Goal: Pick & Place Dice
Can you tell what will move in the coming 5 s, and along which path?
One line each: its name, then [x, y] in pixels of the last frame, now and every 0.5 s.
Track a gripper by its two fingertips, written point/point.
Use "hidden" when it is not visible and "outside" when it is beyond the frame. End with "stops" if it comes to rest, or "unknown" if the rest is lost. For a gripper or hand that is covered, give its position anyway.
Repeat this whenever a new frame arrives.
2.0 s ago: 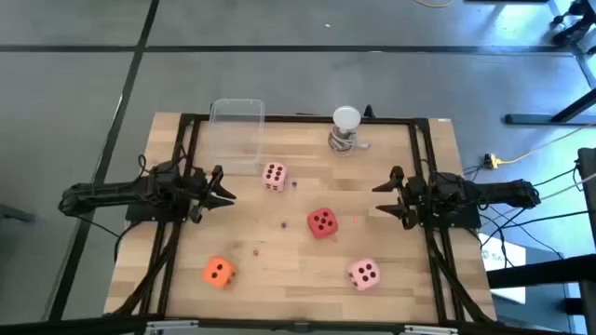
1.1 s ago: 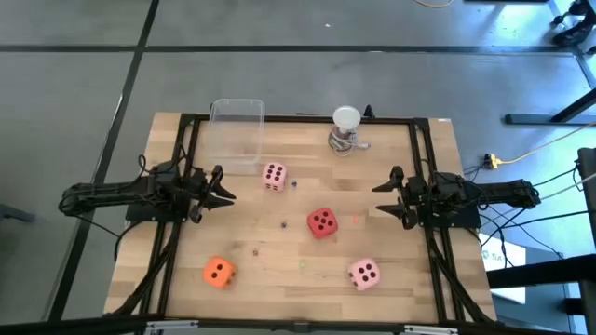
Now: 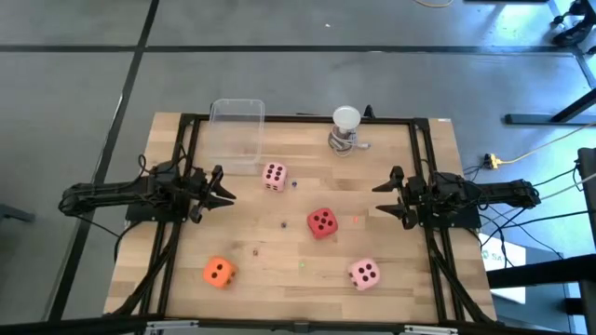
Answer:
robot's left gripper: [237, 200]/[235, 204] [237, 200]/[235, 204] [235, 183]/[234, 186] [230, 163]/[228, 164] [237, 156]/[237, 159] [238, 150]/[238, 154] [238, 148]/[238, 151] stops
robot's right gripper: [376, 207]/[372, 191] [376, 205]/[374, 187] [386, 186]/[378, 179] [390, 197]/[382, 185] [393, 211]/[385, 200] [390, 202]/[383, 191] [373, 198]/[371, 185] [369, 192]/[367, 175] [363, 202]/[363, 186] [358, 222]/[357, 206] [358, 228]/[353, 213]

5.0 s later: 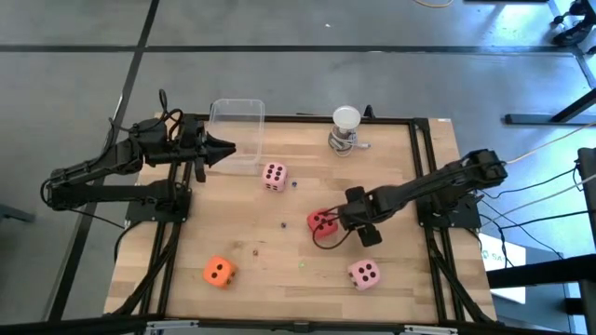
small orange die: hidden hidden hidden hidden hidden [343, 203] [334, 189] [325, 184] [306, 181] [297, 181] [296, 181]
robot's left gripper: [237, 144]/[238, 148] [237, 145]/[238, 148] [237, 145]/[238, 148] [238, 145]/[238, 148] [238, 143]/[238, 147] [263, 154]/[263, 158] [287, 162]/[287, 166] [305, 166]/[305, 180] [304, 171]/[304, 188] [302, 172]/[302, 189] [302, 176]/[302, 188]
robot's right gripper: [358, 228]/[353, 213] [358, 226]/[354, 217] [357, 225]/[356, 222] [358, 227]/[357, 224] [356, 222]/[356, 220] [339, 202]/[339, 200] [334, 184]/[334, 182] [325, 186]/[324, 185] [301, 178]/[301, 177] [295, 181]/[295, 180] [295, 179]/[295, 179]

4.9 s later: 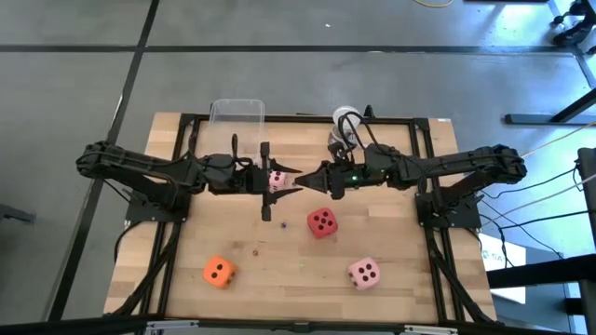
small orange die: [296, 181] [297, 181] [297, 181] [296, 181] [297, 184] [291, 179] [269, 155] [248, 130] [236, 115] hidden hidden
robot's left gripper: [302, 174]/[302, 188] [303, 180]/[303, 182] [303, 180]/[303, 182] [303, 180]/[303, 181] [303, 182]/[303, 183] [303, 181]/[303, 182] [301, 178]/[301, 179] [265, 128]/[265, 129] [233, 121]/[233, 121] [239, 137]/[239, 138] [242, 150]/[243, 150]
robot's right gripper: [295, 180]/[295, 180] [295, 180]/[295, 179] [295, 180]/[295, 179] [296, 183]/[295, 180] [299, 191]/[296, 187] [300, 193]/[296, 188] [299, 189]/[296, 185] [298, 191]/[296, 186] [299, 193]/[296, 188] [301, 206]/[297, 200] [301, 211]/[298, 205]

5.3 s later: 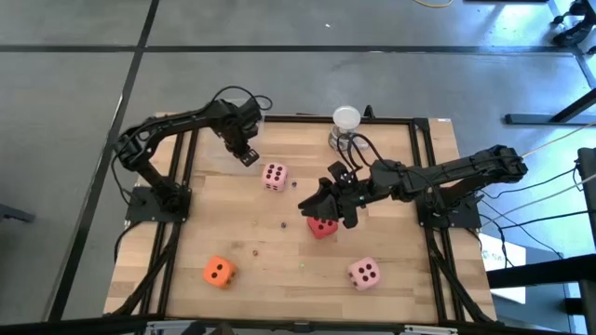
robot's left gripper: [242, 154]/[242, 155] [244, 161]/[244, 161] [241, 155]/[242, 156] [239, 150]/[239, 151] [236, 149]/[239, 153] [234, 150]/[240, 157] [240, 121]/[246, 128] [267, 142]/[269, 150] [272, 153]/[274, 161] stops
robot's right gripper: [302, 212]/[298, 206] [302, 215]/[299, 209] [302, 216]/[299, 209] [302, 216]/[299, 210] [302, 216]/[299, 209] [302, 216]/[299, 209] [303, 221]/[299, 212] [330, 231]/[326, 218] [360, 234]/[355, 219] [376, 274]/[368, 261] [379, 297]/[373, 283]

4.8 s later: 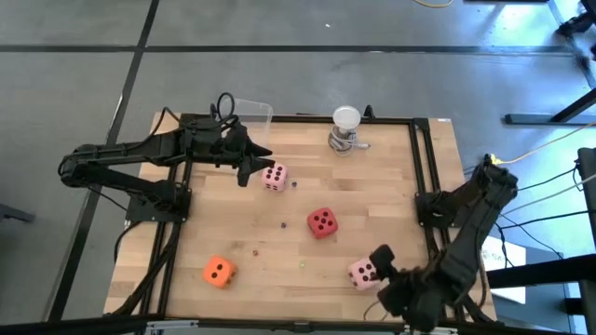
large pink die: [364, 274] [364, 274] [364, 274] [364, 274] [362, 271] [360, 270] [359, 271] [351, 269] [332, 252] [328, 231] [341, 207]
robot's left gripper: [272, 152]/[274, 160] [272, 151]/[274, 160] [272, 151]/[274, 160] [272, 151]/[274, 161] [272, 151]/[274, 161] [272, 151]/[274, 161] [272, 152]/[274, 161] [272, 162]/[272, 172] [263, 174]/[260, 186] [259, 185]/[255, 201] [268, 185]/[261, 204]
robot's right gripper: [378, 292]/[371, 279] [380, 301]/[374, 287] [368, 290]/[363, 271] [376, 290]/[369, 265] [364, 279]/[360, 257] [362, 275]/[360, 260] [360, 279]/[360, 263] [354, 279]/[358, 266] [334, 256]/[341, 247] [323, 231]/[331, 225] [347, 203]/[352, 199]

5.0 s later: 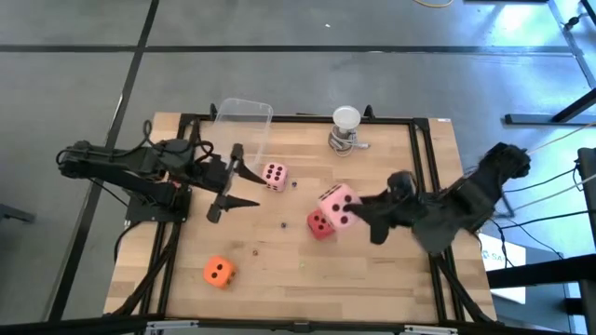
large pink die: [341, 207] [325, 191] [322, 192] [316, 190] [310, 189] [300, 191] [295, 194] [299, 197] [302, 198] [300, 189] [293, 176]
robot's left gripper: [268, 185]/[261, 204] [292, 181]/[287, 201] [296, 169]/[290, 198] [302, 170]/[295, 201] [301, 173]/[293, 204] [301, 177]/[294, 208] [300, 188]/[296, 205] [297, 189]/[292, 205] [292, 187]/[290, 197] [288, 186]/[287, 189] [268, 152]/[268, 152]
robot's right gripper: [347, 203]/[352, 199] [333, 188]/[336, 183] [330, 187]/[333, 182] [319, 182]/[322, 178] [315, 180]/[318, 176] [304, 184]/[307, 179] [297, 183]/[299, 179] [295, 187]/[299, 178] [294, 190]/[302, 178] [301, 182]/[308, 170] [323, 171]/[329, 159]

